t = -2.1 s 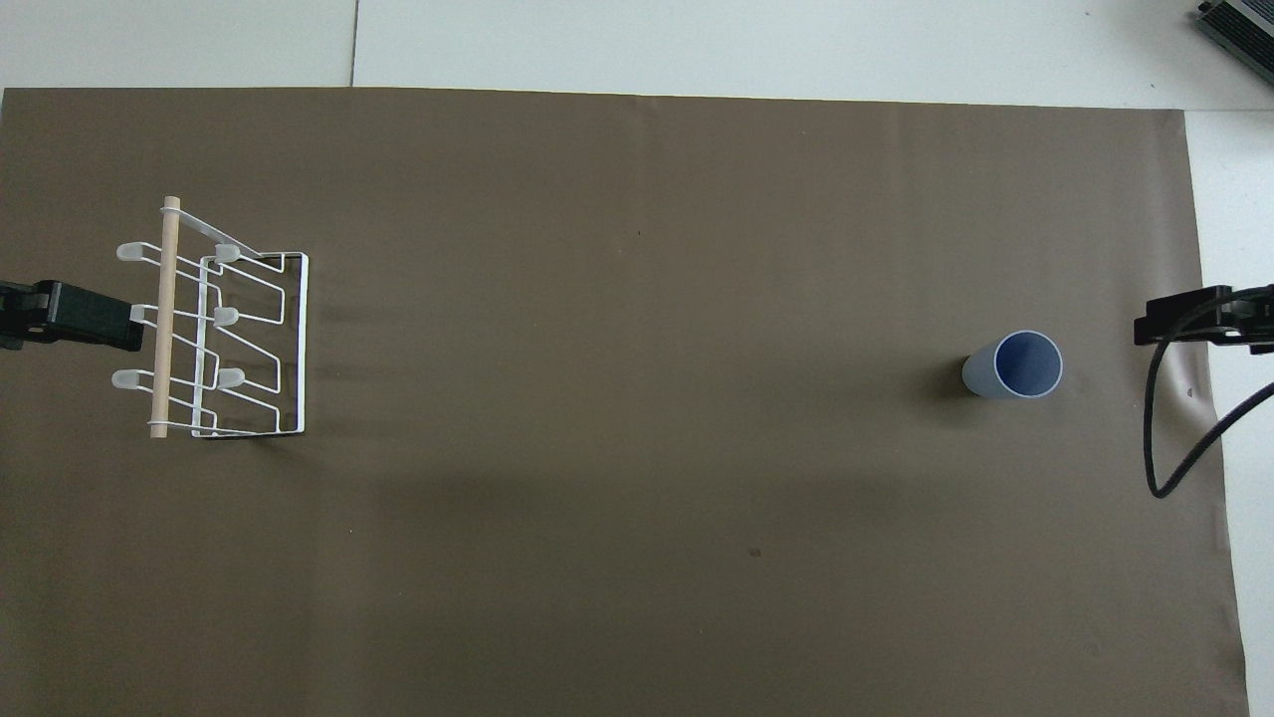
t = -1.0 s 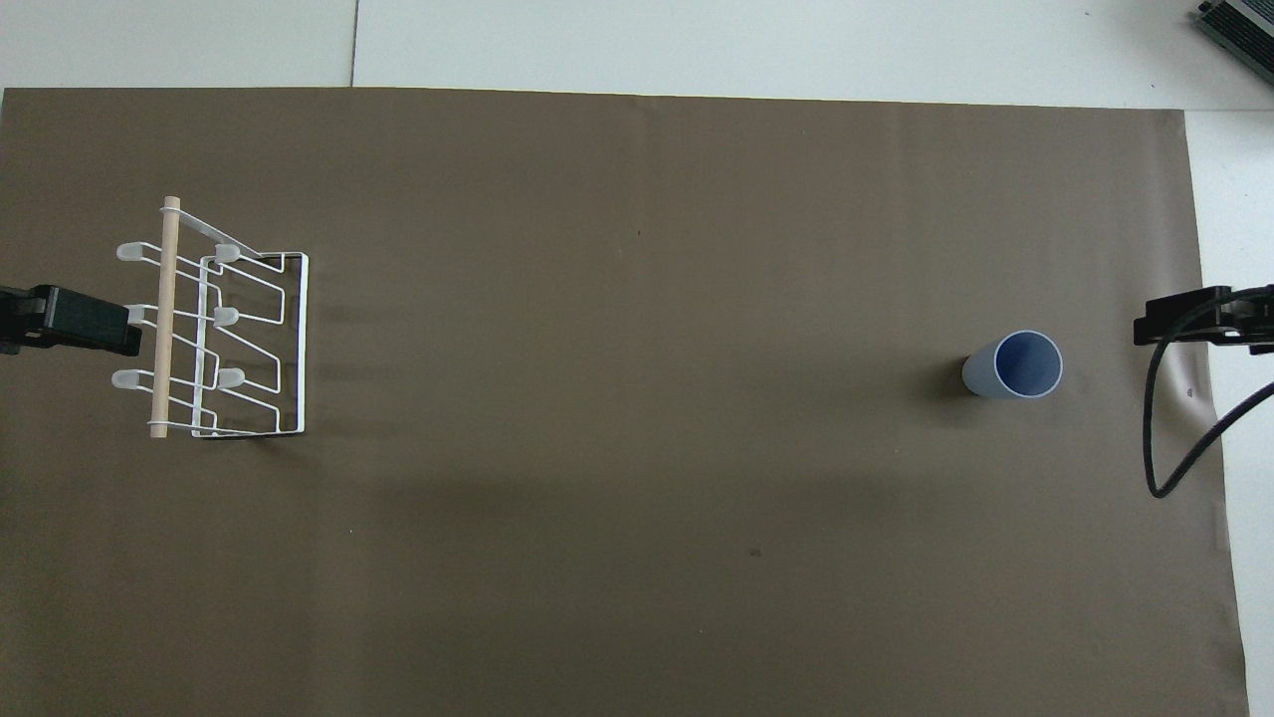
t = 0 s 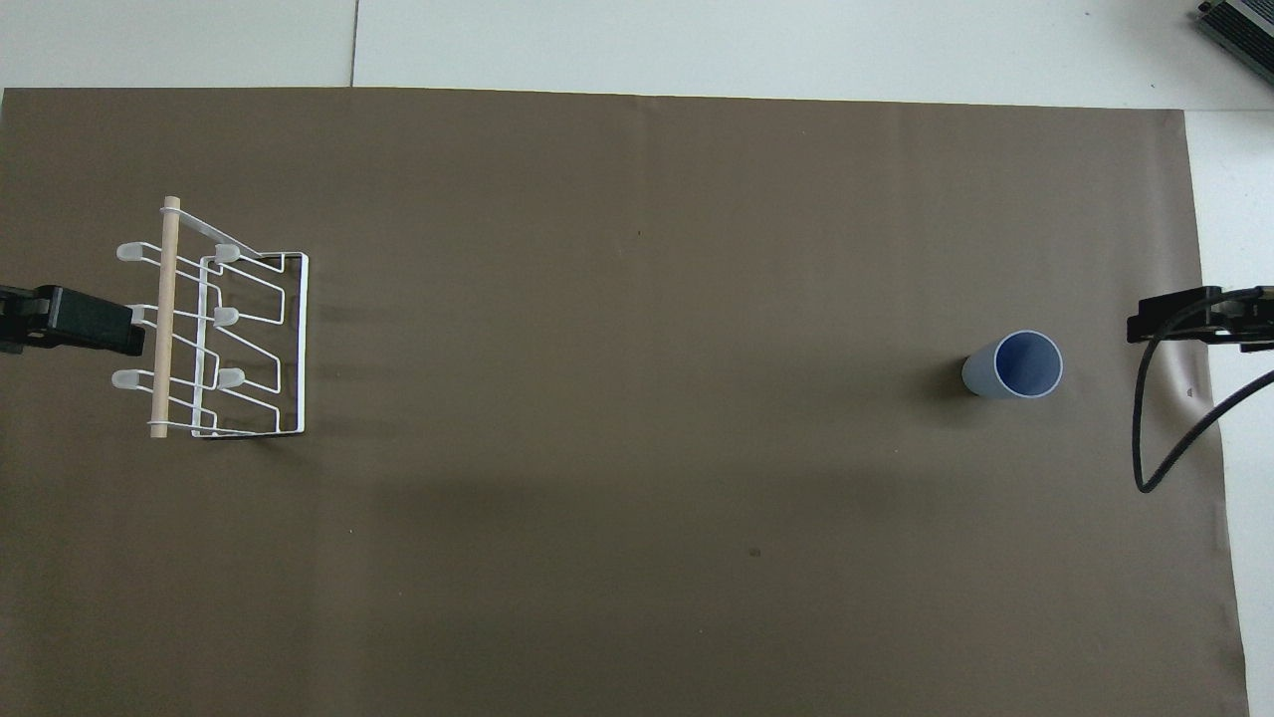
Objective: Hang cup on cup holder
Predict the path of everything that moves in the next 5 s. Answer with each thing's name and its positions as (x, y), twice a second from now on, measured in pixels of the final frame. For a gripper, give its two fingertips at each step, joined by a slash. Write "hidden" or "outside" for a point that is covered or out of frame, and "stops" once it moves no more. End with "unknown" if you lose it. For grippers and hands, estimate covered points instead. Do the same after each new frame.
light blue cup: (1013, 366) (1013, 366) (1013, 366) (1013, 366) (1013, 366) (1013, 366) (1013, 367) (1010, 368) (1003, 369) (958, 367) (884, 359)
robot's left gripper: (137, 339)/(26, 338) (136, 339)/(25, 338) (135, 339)/(24, 337) (132, 338)/(20, 336) (134, 339)/(22, 336) (135, 339)/(23, 337) (139, 342)/(27, 339) (139, 342)/(26, 340) (138, 342)/(26, 340) (139, 339)/(26, 341) (165, 323)/(60, 352)
robot's right gripper: (1243, 339)/(1136, 330) (1158, 339)/(1066, 333) (1095, 347)/(1011, 344) (1054, 350)/(975, 351) (1032, 364)/(957, 366) (1020, 372)/(955, 374) (1001, 373)/(958, 374) (983, 371)/(979, 371) (983, 371)/(979, 371) (955, 365)/(951, 365) (871, 358)/(868, 358)

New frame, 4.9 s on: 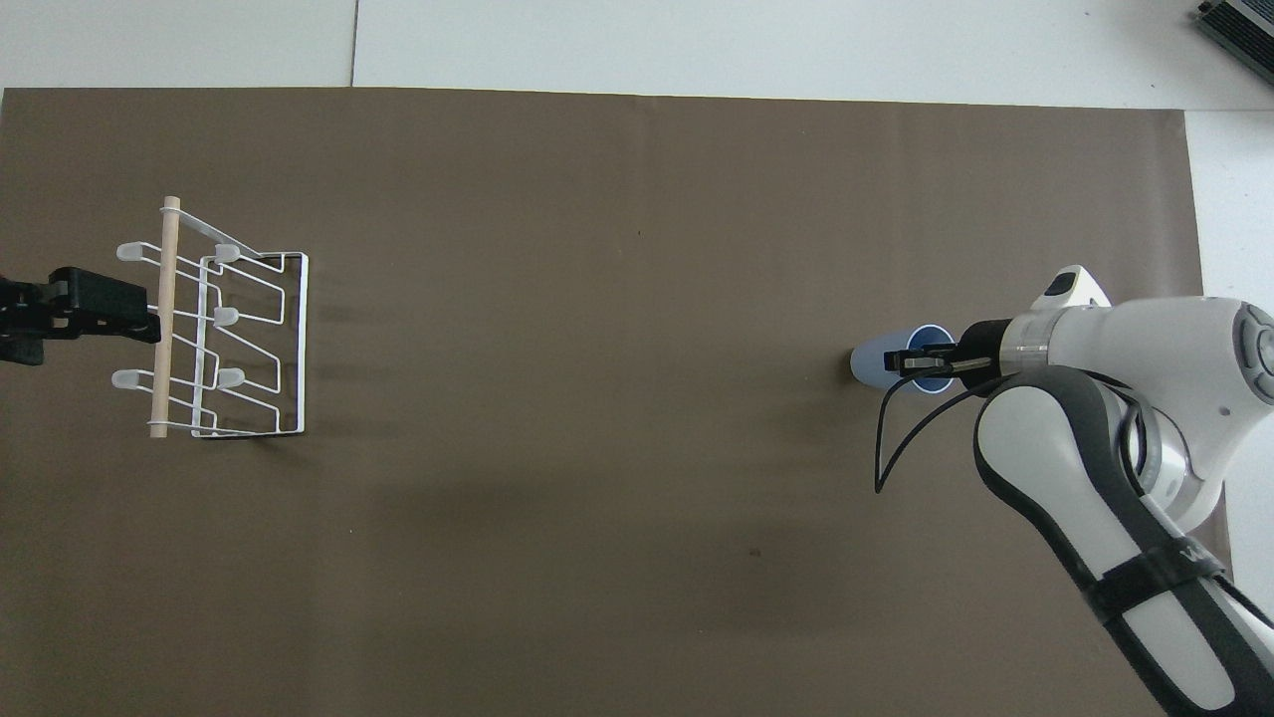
light blue cup: (904, 361) (831, 353) (755, 348) (676, 339) (603, 332) (544, 339) (515, 342) (514, 336) stops
robot's left gripper: (153, 328)/(44, 348) (188, 303)/(96, 358) (257, 280)/(207, 379) (333, 274)/(320, 390) (417, 297)/(410, 404) (468, 279)/(471, 382) (476, 272)/(481, 374) (490, 278)/(493, 371) (494, 283)/(496, 362) stops
robot's right gripper: (892, 360)/(889, 360) (827, 354)/(825, 354) (765, 351)/(763, 351) (696, 338)/(695, 338) (630, 325)/(629, 325) (561, 334)/(560, 334) (535, 341)/(533, 340) (533, 334)/(531, 333) (538, 327)/(536, 326) (540, 325)/(536, 323) (566, 322)/(538, 298)

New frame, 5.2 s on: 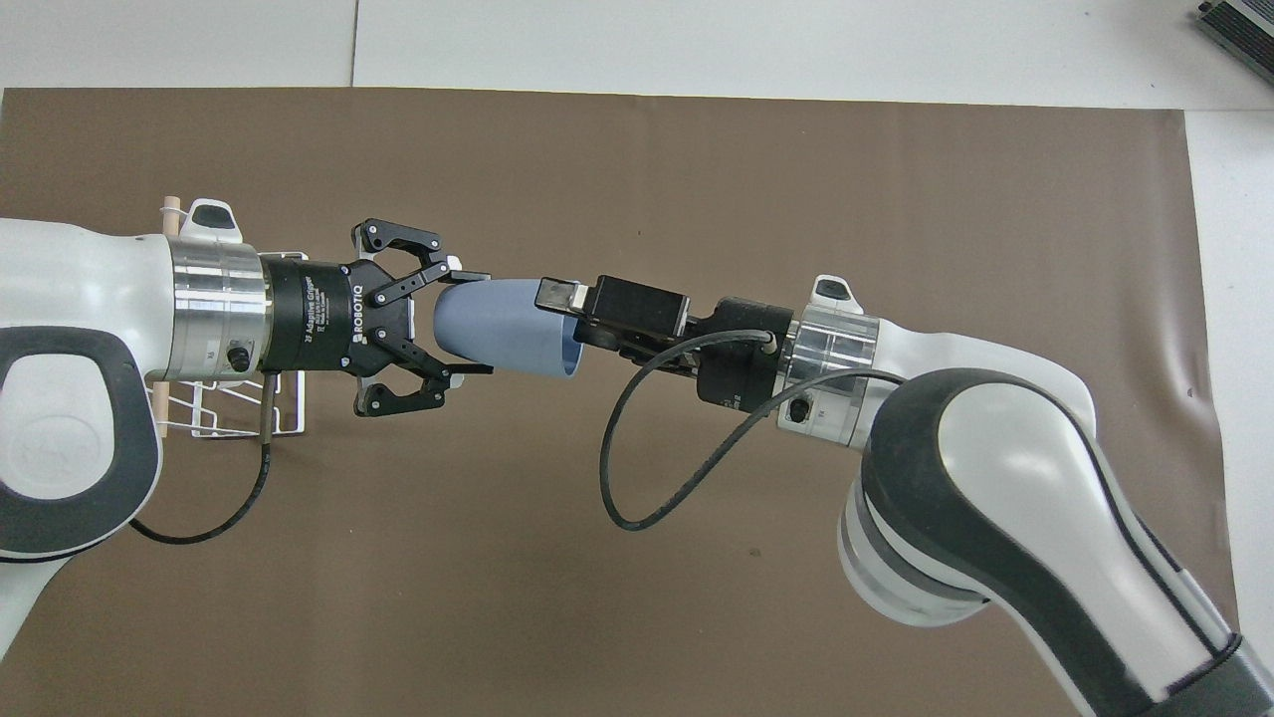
light blue cup: (510, 327) (439, 330) (354, 313) (251, 252) (204, 197) (197, 198) (214, 221) (225, 241) (255, 265) (263, 268) (265, 269)
robot's left gripper: (484, 281)/(487, 360) (422, 281)/(414, 356) (322, 252)/(295, 323) (226, 189)/(186, 254) (181, 137)/(135, 189) (176, 140)/(128, 189) (197, 164)/(148, 210) (209, 186)/(160, 230) (218, 192)/(159, 244) (216, 178)/(148, 234) (213, 166)/(136, 217)
robot's right gripper: (576, 327)/(542, 296) (592, 315)/(556, 283) (643, 302)/(582, 301) (700, 284)/(629, 305) (813, 261)/(740, 295) (939, 258)/(857, 295) (1054, 277)/(962, 317) (1149, 300)/(1047, 323) (1147, 324)/(1050, 337) (1164, 336)/(1063, 344) (1188, 338)/(1085, 345)

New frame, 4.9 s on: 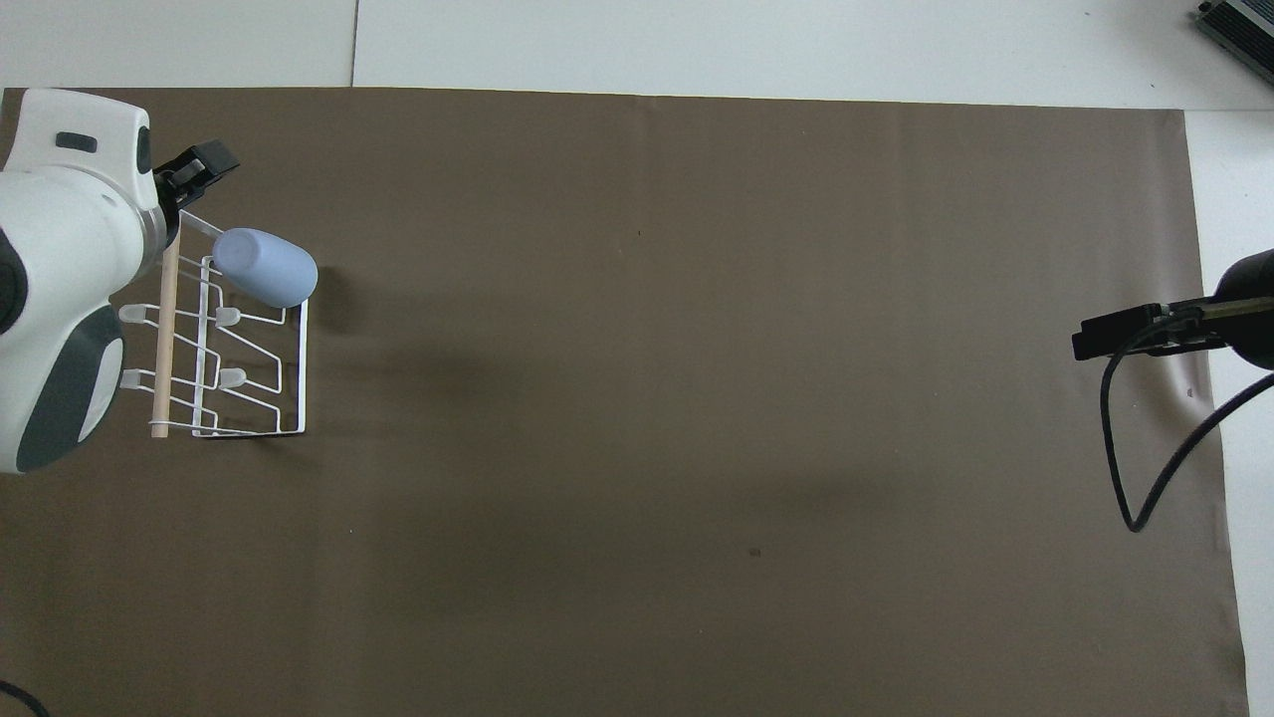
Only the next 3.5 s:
robot's left gripper: (215, 165)/(140, 218) (185, 202)/(84, 237) (190, 266)/(81, 287) (134, 306)/(17, 307) (150, 319)/(34, 316) (172, 348)/(62, 347) (157, 342)/(44, 340) (154, 342)/(41, 340)

